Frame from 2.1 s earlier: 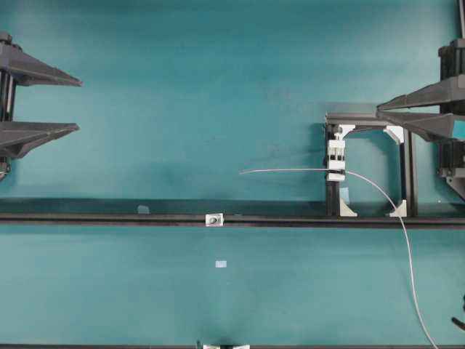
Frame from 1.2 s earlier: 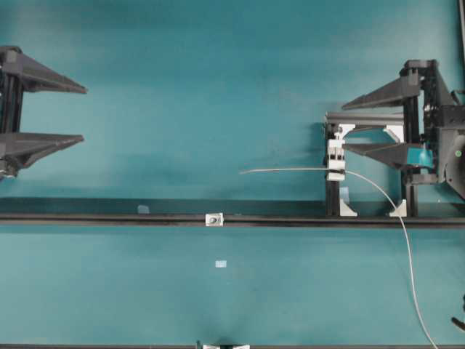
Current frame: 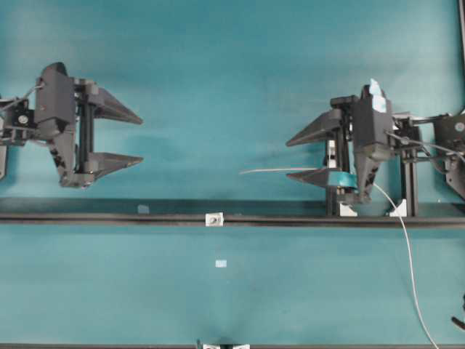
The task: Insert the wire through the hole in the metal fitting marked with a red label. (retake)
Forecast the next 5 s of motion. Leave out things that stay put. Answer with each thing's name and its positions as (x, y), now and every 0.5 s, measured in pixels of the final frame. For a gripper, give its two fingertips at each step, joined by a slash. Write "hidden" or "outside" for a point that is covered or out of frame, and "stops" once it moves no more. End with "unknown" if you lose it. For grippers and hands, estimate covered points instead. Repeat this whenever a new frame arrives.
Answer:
thin white wire: (386, 196) (386, 196) (386, 196) (386, 196) (386, 195) (386, 195) (379, 195) (360, 199) (368, 204) (369, 216) (367, 228)
robot's left gripper: (142, 123)/(142, 163) (148, 124)/(149, 164) (150, 123)/(151, 163) (150, 124)/(151, 162) (150, 124)/(151, 162) (151, 124)/(151, 162) (151, 120)/(152, 159) (146, 108)/(145, 151) (150, 123)/(149, 163) (164, 146)/(160, 184) (175, 182)/(168, 216)
robot's right gripper: (294, 179)/(294, 144) (282, 187)/(284, 153) (271, 187)/(274, 154) (268, 176)/(274, 146) (270, 164)/(273, 153) (271, 158)/(271, 157) (274, 152)/(275, 151) (286, 142)/(286, 140) (293, 147)/(293, 145) (287, 177)/(287, 176) (283, 214)/(283, 213)

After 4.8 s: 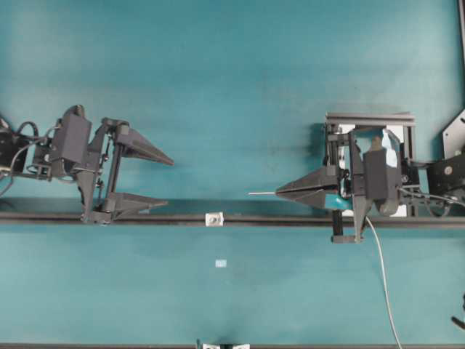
thin white wire: (370, 222) (364, 234) (360, 236) (357, 237) (355, 238) (350, 238) (344, 240) (335, 242) (326, 243) (320, 244) (318, 244)
robot's left gripper: (171, 167)/(166, 201) (184, 187)/(178, 221) (189, 188)/(184, 222) (190, 188)/(184, 221) (190, 188)/(185, 221) (190, 188)/(185, 221) (192, 188)/(186, 221) (193, 189)/(188, 222) (192, 189)/(188, 221) (192, 188)/(188, 221) (197, 191)/(193, 223)
robot's right gripper: (285, 197)/(285, 195) (274, 224)/(274, 222) (270, 224)/(270, 223) (267, 224)/(267, 222) (265, 225)/(265, 224) (261, 225)/(261, 224) (255, 225)/(255, 224) (246, 224)/(246, 223) (237, 222)/(237, 220) (234, 219)/(234, 218) (231, 219)/(231, 218)

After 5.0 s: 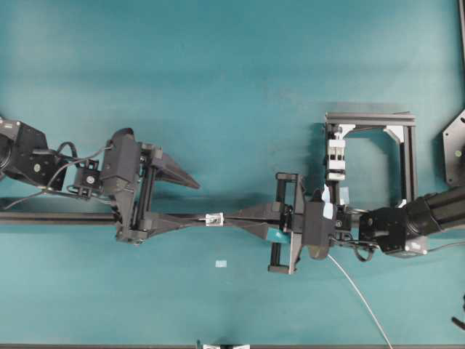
thin white wire: (318, 244) (318, 244) (318, 244) (317, 244) (316, 245) (312, 245) (296, 245) (280, 244) (269, 244) stops
robot's left gripper: (197, 191)/(193, 223) (201, 203)/(196, 236) (203, 219)/(202, 229) (202, 224)/(202, 224) (202, 224)/(202, 224) (201, 224)/(201, 224) (168, 224)/(168, 224) (129, 217)/(129, 217) (113, 211)/(113, 211) (113, 211)/(113, 212) (121, 191)/(110, 233)
robot's right gripper: (231, 219)/(231, 218) (231, 219)/(231, 217) (231, 218)/(231, 217) (230, 219)/(231, 217) (230, 219)/(230, 217) (234, 227)/(240, 189) (249, 225)/(254, 186) (251, 228)/(256, 189) stops

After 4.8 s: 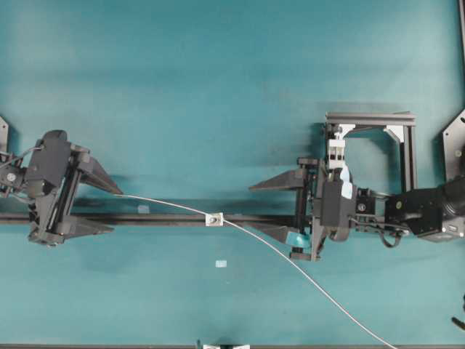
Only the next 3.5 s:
robot's left gripper: (119, 198)/(112, 227) (125, 179)/(116, 222) (128, 150)/(122, 195) (128, 141)/(124, 185) (128, 141)/(124, 185) (131, 146)/(126, 191) (132, 153)/(125, 198) (133, 158)/(125, 203)
robot's right gripper: (251, 228)/(256, 190) (252, 228)/(256, 189) (261, 206)/(267, 167) (260, 198)/(267, 158) (260, 200)/(267, 161) (258, 204)/(264, 165) (257, 207)/(262, 168) (256, 215)/(260, 175)

